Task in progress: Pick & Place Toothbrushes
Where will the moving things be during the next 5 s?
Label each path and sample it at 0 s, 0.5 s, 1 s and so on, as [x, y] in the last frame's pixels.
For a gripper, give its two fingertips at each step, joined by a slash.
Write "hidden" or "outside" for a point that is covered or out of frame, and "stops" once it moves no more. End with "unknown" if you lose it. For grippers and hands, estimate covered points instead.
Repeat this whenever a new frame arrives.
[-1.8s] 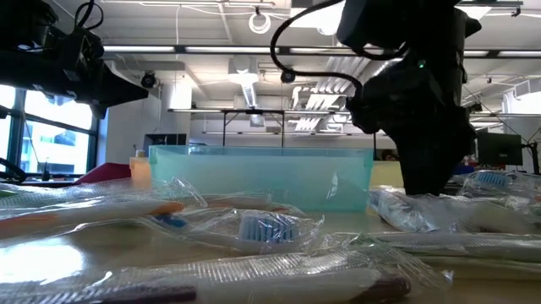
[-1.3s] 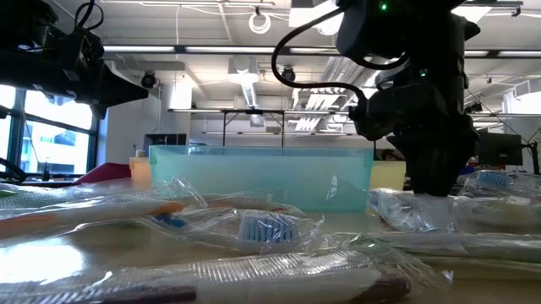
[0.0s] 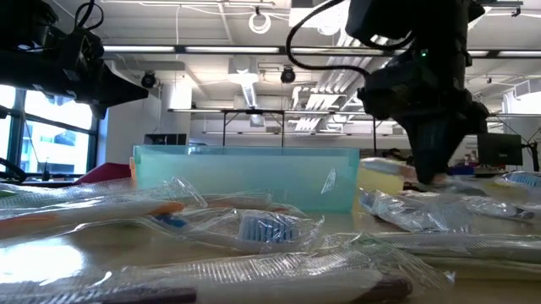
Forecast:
wrapped orange and white toothbrush: [440, 179] [390, 129] [330, 88] [294, 59] [280, 57] [260, 88] [270, 123] [268, 138] [270, 142] hidden hidden
robot's right gripper: [423, 180]/[424, 180] [381, 128]/[382, 128] [316, 84]/[317, 85] [295, 50]/[295, 50] [276, 57]/[276, 57] [256, 90]/[257, 91] [272, 118]/[273, 119] [272, 142]/[273, 143] [273, 152]/[275, 153] [269, 148]/[277, 151] [269, 122]/[274, 125]

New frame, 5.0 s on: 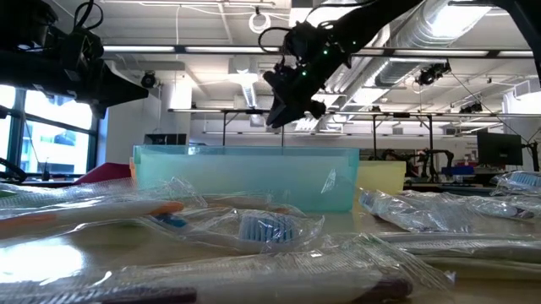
robot's right gripper: [269, 122]/[274, 125] [263, 116]/[266, 118] [251, 94]/[251, 94] [241, 71]/[241, 71] [252, 88]/[253, 89] [312, 83]/[312, 83] [357, 101]/[357, 101] [381, 118]/[381, 119] [401, 124]/[401, 124] [448, 143]/[448, 143] [443, 153]/[450, 154]

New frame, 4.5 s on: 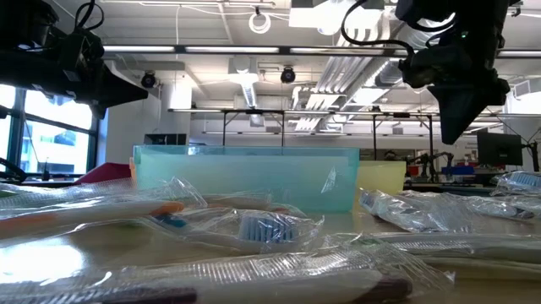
wrapped green and white toothbrush: [495, 203] [495, 203] [495, 203] [495, 203] [495, 203] [487, 198] [454, 172] [393, 119] [335, 79] [308, 73] [292, 75]
robot's left gripper: [146, 100]/[146, 100] [147, 98]/[147, 98] [147, 98]/[147, 98] [147, 97]/[147, 97] [147, 98]/[147, 98] [147, 97]/[147, 97] [147, 97]/[147, 97] [147, 96]/[147, 96] [149, 82]/[149, 82] [156, 78]/[156, 78] [174, 83]/[174, 83]
robot's right gripper: [448, 143]/[448, 143] [443, 153]/[450, 154] [466, 185]/[471, 182] [481, 206]/[483, 200] [478, 209]/[479, 207] [467, 205]/[467, 204] [428, 172]/[428, 172] [358, 93]/[359, 94] [322, 52]/[323, 53] [295, 55]/[296, 56] [286, 54]/[287, 55]

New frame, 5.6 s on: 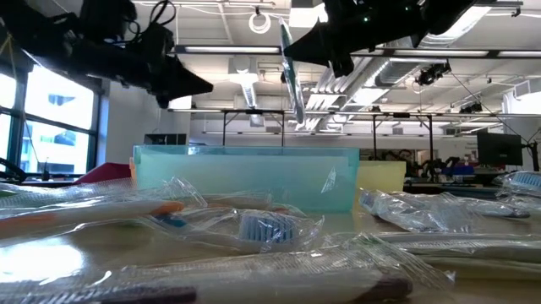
robot's left gripper: [214, 89]/[214, 89] [243, 76]/[243, 76] [259, 81]/[259, 81] [266, 78]/[267, 70] [272, 74]/[272, 65] [283, 75]/[284, 66] [293, 73]/[294, 64] [294, 71]/[294, 63] [294, 69]/[295, 61] [294, 66]/[294, 65] [294, 69]/[294, 68]

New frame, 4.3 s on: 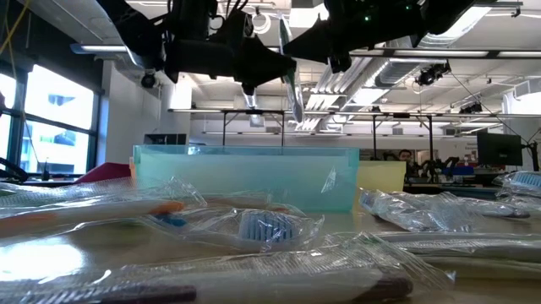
wrapped green and white toothbrush: [292, 71] [291, 71] [290, 72] [283, 86] [258, 86] [227, 100] [201, 126] [192, 139] [187, 148] [184, 153] hidden
robot's left gripper: [294, 67]/[294, 64] [294, 68]/[294, 67] [294, 70]/[294, 70] [284, 89]/[285, 89] [264, 84]/[264, 84] [235, 90]/[236, 90] [202, 125]/[202, 125] [198, 140]/[198, 140] [192, 152]/[192, 152] [184, 160]/[185, 160] [191, 157]/[196, 154]
robot's right gripper: [285, 50]/[286, 51] [285, 50]/[285, 51] [286, 41]/[289, 51] [327, 32]/[330, 47] [342, 61]/[345, 71] stops

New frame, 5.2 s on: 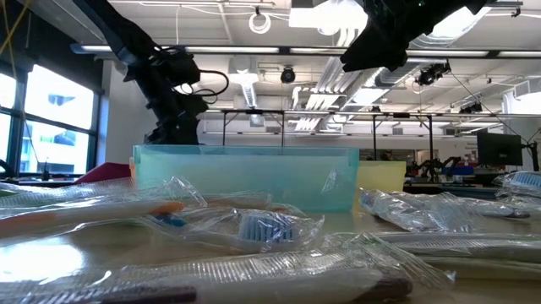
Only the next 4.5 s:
robot's left gripper: [193, 156]/[198, 153] [214, 140]/[215, 140] [217, 139]/[217, 139] [237, 125]/[237, 125] [206, 102]/[206, 102] [188, 76]/[188, 76] [184, 83]/[184, 83] [183, 85]/[183, 85] stops
robot's right gripper: [342, 61]/[344, 69] [342, 62]/[344, 69] [342, 62]/[344, 69] [342, 57]/[344, 62] [362, 54]/[363, 54] [378, 63]/[378, 63] [368, 64]/[368, 64] [412, 93]/[412, 93] [412, 94]/[415, 96] [430, 134]/[447, 137]

